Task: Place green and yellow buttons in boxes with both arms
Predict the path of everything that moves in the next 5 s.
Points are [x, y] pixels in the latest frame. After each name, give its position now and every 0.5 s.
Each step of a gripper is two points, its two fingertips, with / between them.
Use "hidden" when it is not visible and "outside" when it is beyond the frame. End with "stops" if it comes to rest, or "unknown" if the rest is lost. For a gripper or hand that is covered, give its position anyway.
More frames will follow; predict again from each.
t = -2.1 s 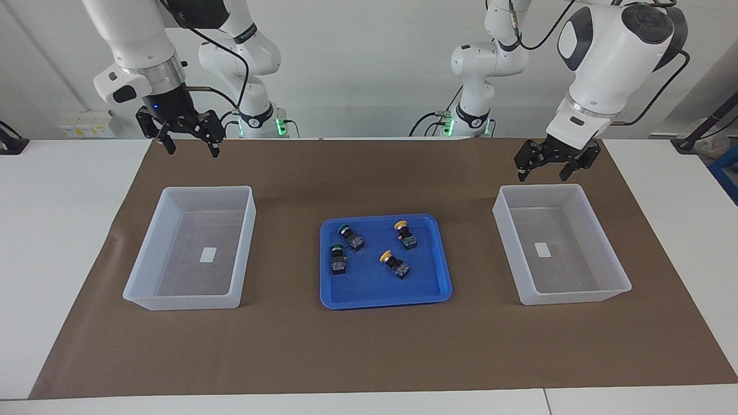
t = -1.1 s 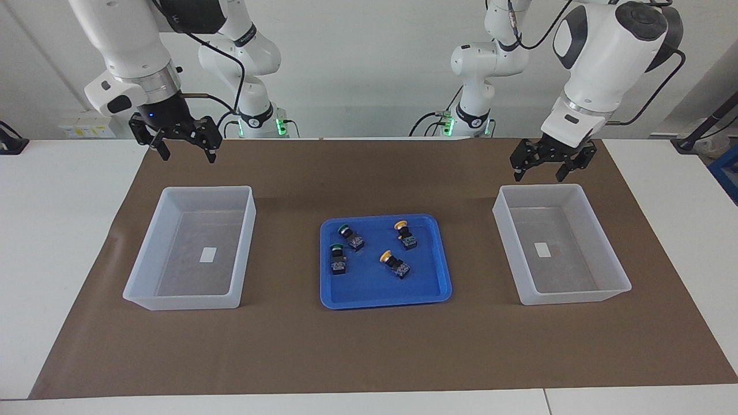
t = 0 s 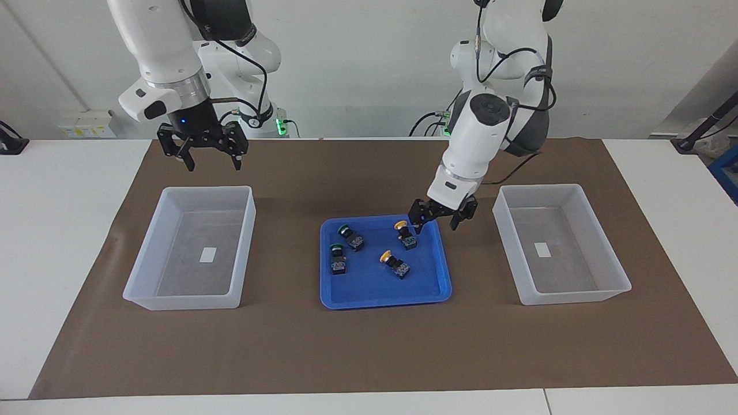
green push button: [338, 259] [338, 259] [338, 259] [338, 259] [338, 259] [338, 259] [340, 258] [337, 257] [307, 248] [254, 238] [214, 236]
yellow push button: [406, 234] [406, 234] [406, 234] [405, 235] [403, 236] [441, 235] [517, 228] [556, 231] [548, 242] [549, 246] [545, 249]
robot's left gripper: [397, 251]/[427, 246] [395, 252]/[422, 245] [392, 248]/[416, 240] [398, 248]/[410, 244] [400, 250]/[412, 246] [432, 250]/[445, 245] [511, 240]/[526, 238] [556, 240]/[571, 240] [539, 252]/[553, 252] [546, 258]/[559, 257] [542, 257]/[559, 257]
robot's right gripper: [224, 192]/[266, 188] [250, 223]/[291, 217] [292, 240]/[327, 231] [313, 249]/[339, 244] [325, 258]/[351, 255] [327, 262]/[352, 259] [331, 264]/[352, 262] [334, 264]/[348, 262] [300, 252]/[316, 252] [241, 237]/[257, 239] [202, 236]/[218, 237]

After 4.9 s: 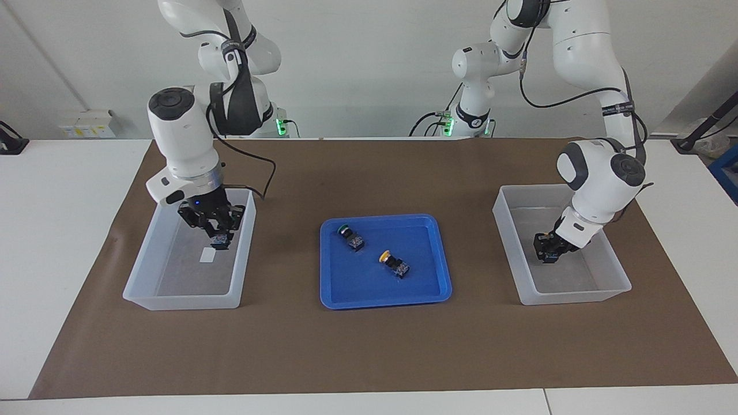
green push button: [219, 235] [201, 237] [187, 251] [193, 256] stops
robot's left gripper: [542, 258]/[556, 257] [552, 250]/[576, 249] [508, 231]/[534, 228] [441, 237]/[462, 228] [399, 260]/[416, 249] [395, 273]/[410, 262] [395, 275]/[409, 264] [393, 276]/[407, 267] [391, 274]/[400, 267] [396, 275]/[406, 268] [416, 273]/[427, 264]
robot's right gripper: [214, 236]/[230, 238] [189, 244]/[204, 244] [180, 255]/[195, 255] [182, 258]/[201, 258] [169, 250]/[204, 250] [195, 230]/[233, 227] [265, 224]/[300, 214] [317, 237]/[348, 223] [347, 245]/[374, 232] [348, 249]/[371, 238] [343, 249]/[357, 244]

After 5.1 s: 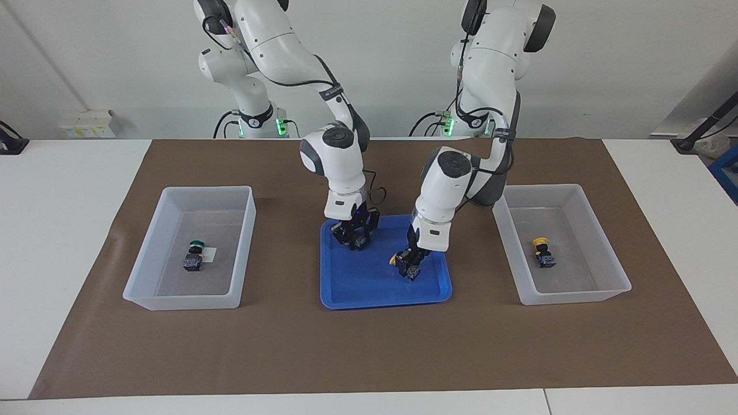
green push button: [355, 236] [292, 226] [217, 228] [209, 233] [208, 238] [217, 241] stops
yellow push button: [405, 265] [476, 248] [560, 237] [580, 241] [582, 247] [578, 249] [570, 258] stops
robot's left gripper: [421, 271]/[432, 263] [487, 253]/[500, 247] [554, 243]/[569, 241] [581, 248]/[598, 249] [581, 253]/[597, 253] [575, 253]/[593, 254] [567, 251]/[593, 253] [551, 227]/[578, 226] [542, 197]/[570, 197] [522, 158]/[552, 158] [502, 168]/[531, 169]
robot's right gripper: [338, 248]/[352, 242] [275, 232]/[292, 230] [209, 237]/[227, 236] [203, 239]/[219, 239] [203, 247]/[219, 247] [201, 246]/[228, 245] [174, 234]/[211, 234] [134, 189]/[176, 193] [133, 162]/[175, 166] [153, 162]/[194, 164] [152, 164]/[194, 166]

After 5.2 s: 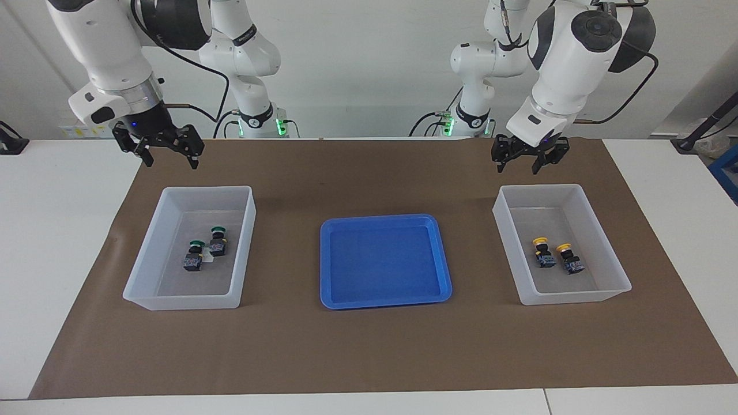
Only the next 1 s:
robot's left gripper: [502, 169]/[534, 171] [518, 171]/[553, 175] [521, 171]/[556, 175]

